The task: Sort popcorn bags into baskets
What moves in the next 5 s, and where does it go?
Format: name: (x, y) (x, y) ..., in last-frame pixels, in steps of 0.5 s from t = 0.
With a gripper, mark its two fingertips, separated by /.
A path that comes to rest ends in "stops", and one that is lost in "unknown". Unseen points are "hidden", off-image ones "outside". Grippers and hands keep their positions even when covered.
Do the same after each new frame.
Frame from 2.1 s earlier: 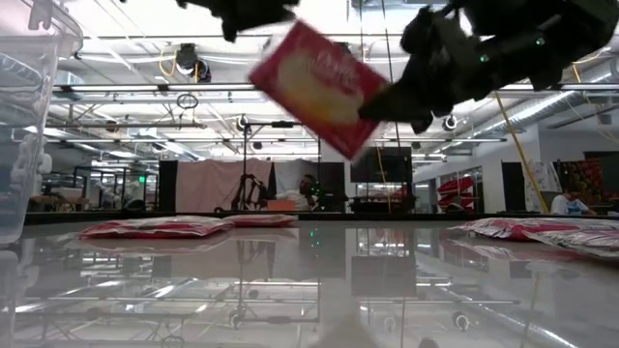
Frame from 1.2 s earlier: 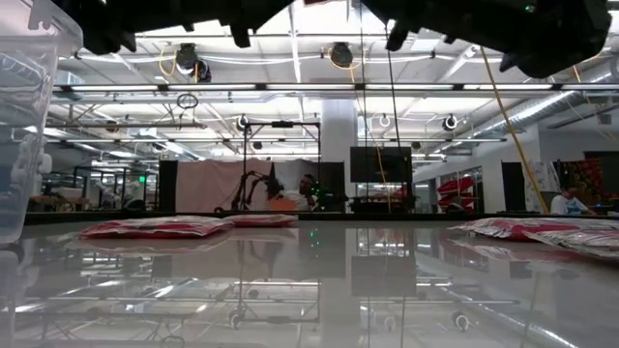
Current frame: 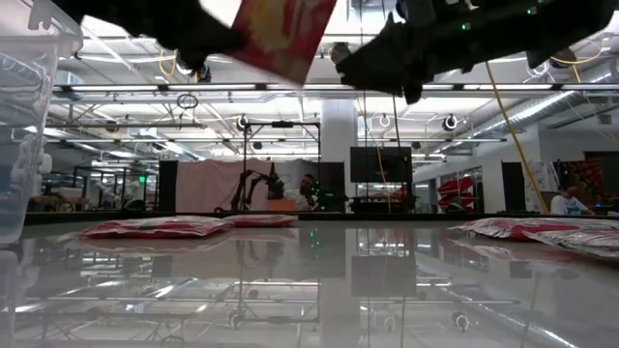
red popcorn bag: (287, 15) (261, 89) (256, 101) (277, 94) (299, 87) (304, 45) (305, 33) (241, 10) hidden hidden hidden
robot's left gripper: (248, 44)/(247, 42) (210, 108)/(210, 108) (206, 118)/(205, 117) (209, 118)/(207, 115) (223, 107)/(220, 97) (264, 42)/(262, 25) (272, 11)/(271, 9) outside outside outside outside
robot's right gripper: (337, 66)/(342, 78) (318, 24)/(326, 34) (283, 78)/(290, 83) (292, 91)/(293, 92) (328, 82)/(329, 83) (335, 39)/(336, 40) (336, 32)/(337, 33) (339, 29)/(339, 44) (355, 14)/(351, 39) outside/(374, 26) outside/(376, 26)

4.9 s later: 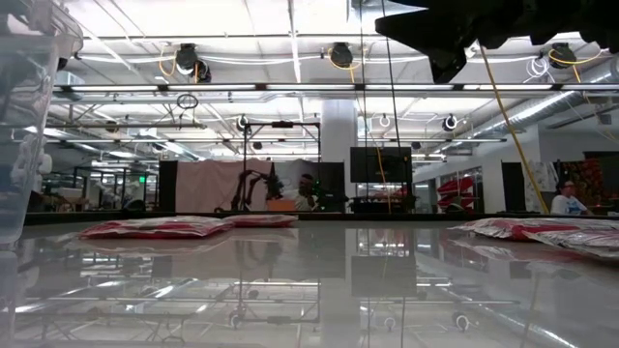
robot's left gripper: outside outside outside outside outside outside outside (155, 41)/(155, 35) (175, 78)/(179, 75) (192, 92)/(196, 90) (197, 96)/(202, 94)
robot's right gripper: outside/(376, 27) outside/(376, 28) outside/(376, 28) outside/(376, 27) outside/(377, 26) outside/(376, 21) (339, 63)/(345, 78) (309, 134)/(318, 141) (287, 195)/(298, 198) (285, 188)/(297, 193) (279, 165)/(292, 172)

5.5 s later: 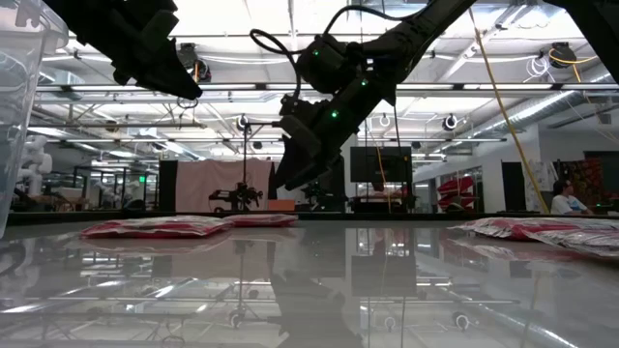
red popcorn bag: (258, 220) (258, 220) (273, 221) (279, 222) (282, 222) (279, 221) (274, 220) (264, 204) (263, 196) (262, 189) (258, 181)
robot's left gripper: (197, 97)/(202, 95) (199, 94)/(204, 92) (199, 94)/(204, 92) (199, 94)/(204, 92) (200, 94)/(205, 91) (201, 93)/(205, 90) (202, 91)/(206, 89) (214, 72)/(219, 67) (236, 107)/(248, 95) (255, 146)/(262, 132) (263, 162)/(266, 147)
robot's right gripper: (277, 186)/(290, 188) (266, 190)/(277, 192) (288, 217)/(298, 223) (288, 152)/(297, 156) (312, 197)/(327, 204) (312, 222)/(325, 225) (321, 225)/(321, 225) (309, 183)/(309, 183) (307, 149)/(307, 149) (307, 149)/(307, 149) (297, 139)/(297, 139)

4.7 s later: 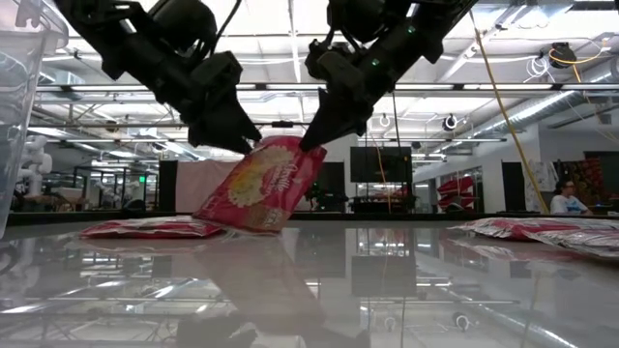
red popcorn bag: (261, 186) (257, 176) (256, 157) (248, 134) (246, 139) (243, 144) (251, 153) (266, 158) (278, 159) (278, 159) (271, 136)
robot's left gripper: (253, 152)/(260, 139) (274, 154)/(275, 145) (271, 112)/(271, 110) (266, 91)/(265, 90) (264, 107)/(263, 106) (263, 108)/(262, 106) (253, 123)/(254, 115) (237, 144)/(237, 135) (244, 154)/(243, 147) (258, 150)/(257, 149) (241, 107)/(240, 106)
robot's right gripper: (304, 146)/(304, 146) (299, 141)/(299, 141) (316, 102)/(317, 104) (302, 60)/(308, 77) (285, 119)/(291, 128) (280, 120)/(280, 121) (292, 133)/(292, 133) (309, 151)/(309, 151) (321, 164)/(321, 164) (321, 164)/(321, 164) (318, 156)/(320, 160)

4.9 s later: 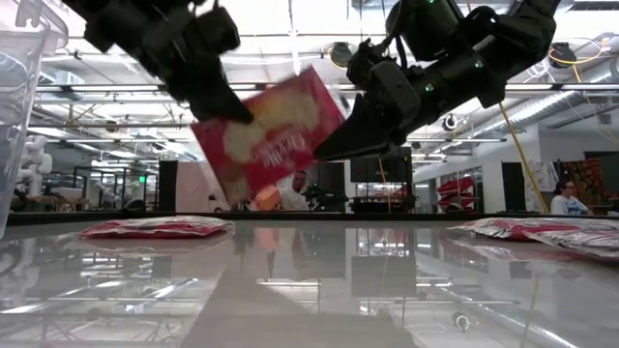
robot's left gripper: (251, 122)/(250, 121) (169, 35)/(168, 33) outside outside outside outside outside outside outside (126, 13)/(116, 6) (168, 42)/(164, 35)
robot's right gripper: (317, 156)/(318, 158) (337, 130)/(339, 141) (370, 103)/(368, 121) (387, 84)/(383, 106) (377, 60)/(373, 86) (372, 43)/(368, 71) (372, 42)/(368, 71) (389, 88)/(380, 107) (335, 124)/(338, 132) (320, 116)/(325, 126) (277, 169)/(282, 179)

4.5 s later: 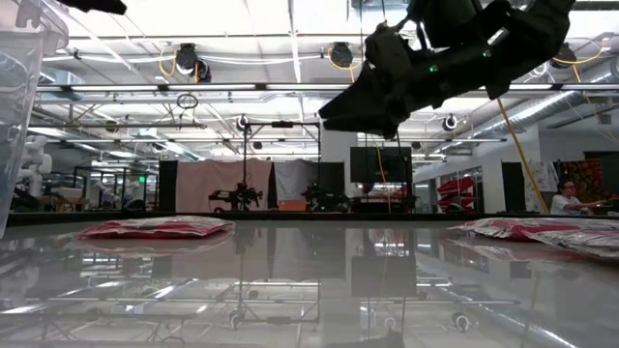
red popcorn bag: (157, 228) (157, 228) (157, 228) (157, 228) (171, 226) (209, 202) (229, 182) (228, 181) (236, 145) (244, 91) (260, 52)
robot's left gripper: (126, 13)/(116, 6) (168, 42)/(164, 35) (182, 70)/(181, 66) (187, 85)/(186, 83) (187, 85)/(186, 83) (184, 112)/(183, 111) (192, 116)/(192, 118) (206, 146)/(205, 150) (220, 136)/(220, 136) (218, 54)/(218, 53) (221, 14)/(221, 14)
robot's right gripper: (320, 116)/(325, 126) (277, 169)/(282, 179) (231, 189)/(236, 187) (185, 225)/(196, 215) (215, 244)/(217, 242) (239, 186)/(239, 186) (250, 144)/(250, 144) (247, 139)/(247, 139) (253, 117)/(253, 117) (307, 78)/(310, 82) (322, 78)/(325, 87)

